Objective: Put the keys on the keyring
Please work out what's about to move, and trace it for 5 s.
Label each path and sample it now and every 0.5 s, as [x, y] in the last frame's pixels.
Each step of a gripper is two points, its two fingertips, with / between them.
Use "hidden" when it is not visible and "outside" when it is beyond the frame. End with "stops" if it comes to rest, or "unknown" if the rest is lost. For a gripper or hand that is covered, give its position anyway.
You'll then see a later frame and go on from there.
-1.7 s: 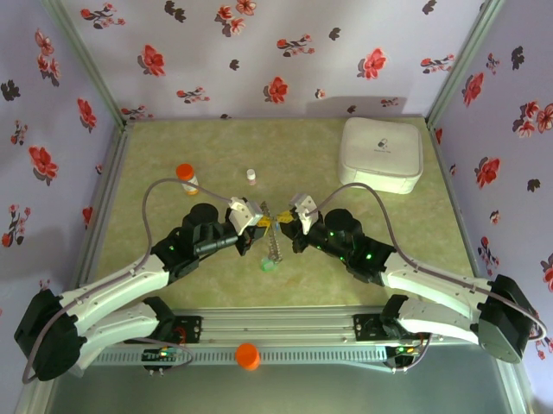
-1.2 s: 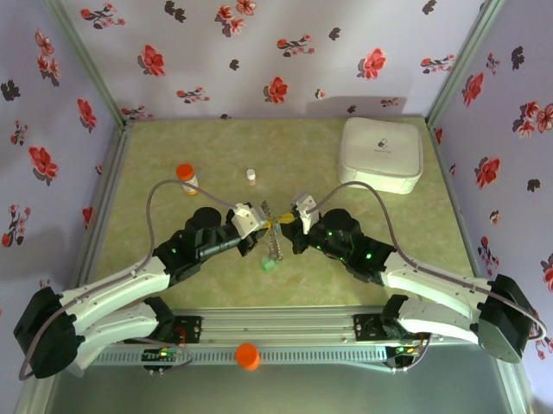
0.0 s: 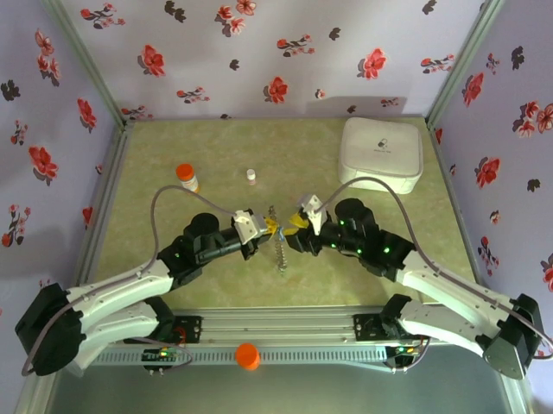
large metal keyring plate: [278, 239] [277, 233] [277, 227] stops
key with blue tag: [282, 233] [282, 229] [282, 225] [281, 220] [283, 222] [283, 221] [281, 218] [281, 219] stops
key with green tag: [282, 271] [283, 263] [285, 256] [285, 253] [286, 256] stops
key with pale translucent tag: [281, 266] [282, 258] [282, 251] [283, 249] [283, 250] [283, 251] [286, 248] stops
robot's left gripper: [277, 225]/[277, 225] [276, 215]/[276, 216] [276, 215]/[276, 215] [277, 214]/[277, 214] [277, 213]/[278, 214] [279, 217]/[279, 217] [275, 210]/[275, 211] [276, 213]/[276, 214] stops
robot's right gripper: [284, 232]/[290, 221] [285, 218]/[293, 215] [282, 216]/[285, 215] [286, 213]/[286, 213] [288, 212]/[291, 212] [297, 214]/[304, 206] [295, 220]/[301, 209] [289, 225]/[294, 213] [281, 220]/[284, 212] [283, 215]/[284, 213] [283, 216]/[283, 216]

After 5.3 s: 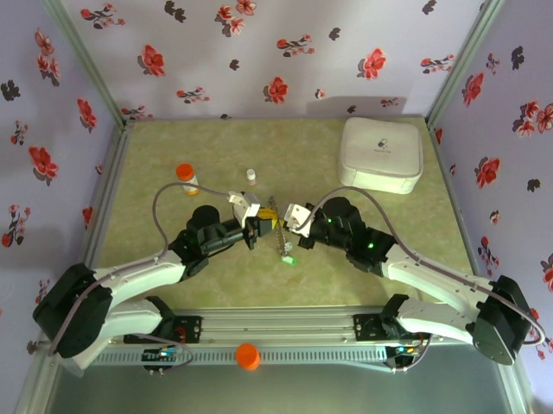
large metal keyring plate: [278, 226] [281, 231] [282, 235] [283, 239] stops
key with blue tag: [283, 223] [287, 227] [287, 231] [288, 235] [288, 237] stops
key with green tag: [288, 260] [290, 261] [291, 265] [292, 269] [292, 272] [292, 274] stops
key with pale translucent tag: [288, 247] [289, 249] [289, 254] [289, 259] stops
robot's left gripper: [278, 215]/[278, 215] [282, 222]/[282, 222] [285, 229]/[285, 229] [285, 230]/[285, 230] [284, 227]/[285, 236] [280, 225]/[283, 237] [280, 228]/[281, 235] stops
robot's right gripper: [282, 220]/[282, 220] [291, 219]/[293, 214] [289, 229]/[290, 224] [286, 229]/[286, 228] [288, 229]/[289, 229] [288, 231]/[289, 230] [287, 233]/[287, 233] [286, 233]/[286, 233] [291, 234]/[294, 225] [287, 235]/[289, 228] [286, 235]/[287, 231]

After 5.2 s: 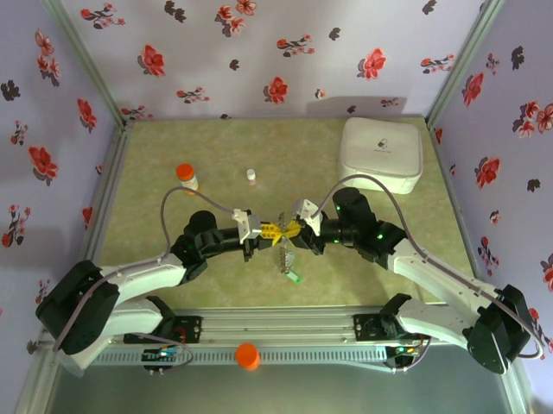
robot's right gripper: [286, 235]/[286, 231] [286, 235]/[286, 235] [287, 241]/[288, 230] [289, 246]/[293, 232] [288, 238]/[289, 236] [288, 237]/[288, 237] [291, 237]/[294, 229] [288, 234]/[289, 229] [286, 233]/[287, 233] [289, 236]/[289, 236] [289, 240]/[291, 231]

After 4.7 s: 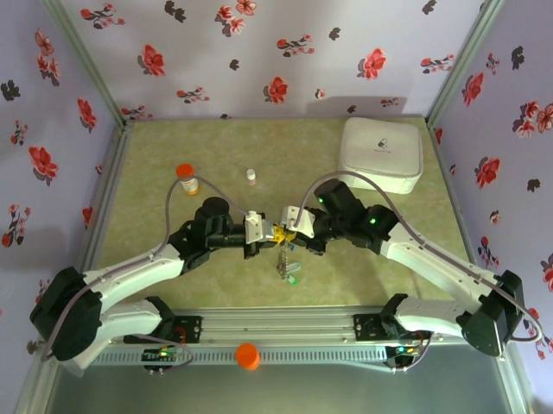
robot's right gripper: [289, 237]/[289, 237] [291, 241]/[293, 232] [293, 239]/[296, 228] [292, 240]/[294, 233] [291, 239]/[292, 239] [289, 242]/[289, 241] [292, 241]/[295, 233] [289, 234]/[290, 228] [288, 232]/[288, 232] [293, 233]/[293, 233] [292, 238]/[293, 232]

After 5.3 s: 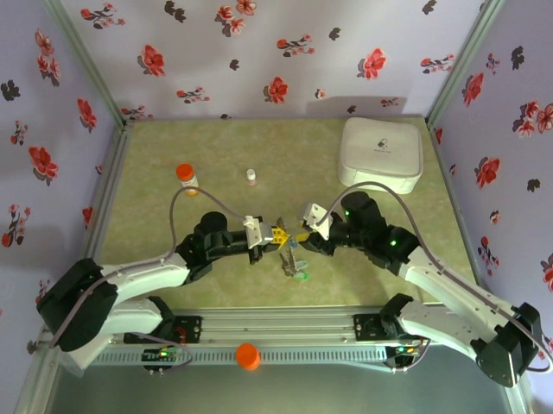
robot's right gripper: [296, 236]/[299, 227] [296, 245]/[300, 235] [294, 241]/[297, 233] [295, 239]/[295, 238] [299, 239]/[303, 231] [296, 233]/[299, 227] [296, 233]/[298, 229] [298, 238]/[301, 231] [296, 238]/[298, 231] [295, 236]/[295, 235] [295, 238]/[295, 238]

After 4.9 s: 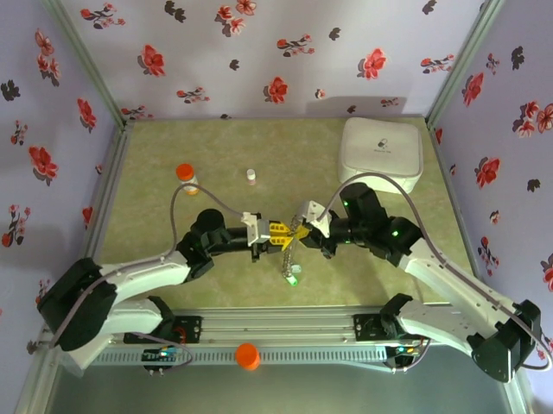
large metal keyring plate: [291, 246] [287, 250] [287, 249] [288, 247] [285, 247] [280, 247] [293, 242] [287, 241] [267, 245] [257, 248] [264, 248]
key with blue tag: [296, 240] [293, 242] [292, 242] [292, 242] [291, 240] [291, 237] [294, 234] [291, 233] [280, 235] [280, 237] [299, 238]
key with green tag: [292, 280] [294, 286] [293, 286] [293, 286] [285, 284] [268, 281] [308, 270] [302, 267] [258, 268] [231, 268] [235, 268]
key with pale translucent tag: [296, 269] [296, 273] [296, 273] [296, 273] [288, 274] [268, 273] [307, 261] [293, 265] [250, 262] [221, 260] [226, 257]
robot's left gripper: [292, 233]/[293, 239] [291, 239]/[291, 240] [289, 241]/[289, 242] [289, 238]/[289, 238] [289, 236]/[289, 236] [289, 235]/[289, 236] [288, 232]/[288, 233] [232, 201]/[253, 215] [154, 202]/[185, 197] [163, 204]/[192, 200] [150, 202]/[183, 196]
robot's right gripper: [296, 236]/[296, 236] [294, 241]/[294, 240] [301, 241]/[303, 229] [295, 248]/[298, 235] [293, 242]/[293, 241] [289, 241]/[289, 241] [299, 233]/[299, 233] [277, 228]/[277, 228] [240, 230]/[240, 230] [287, 237]/[287, 236] [306, 231]/[316, 212]

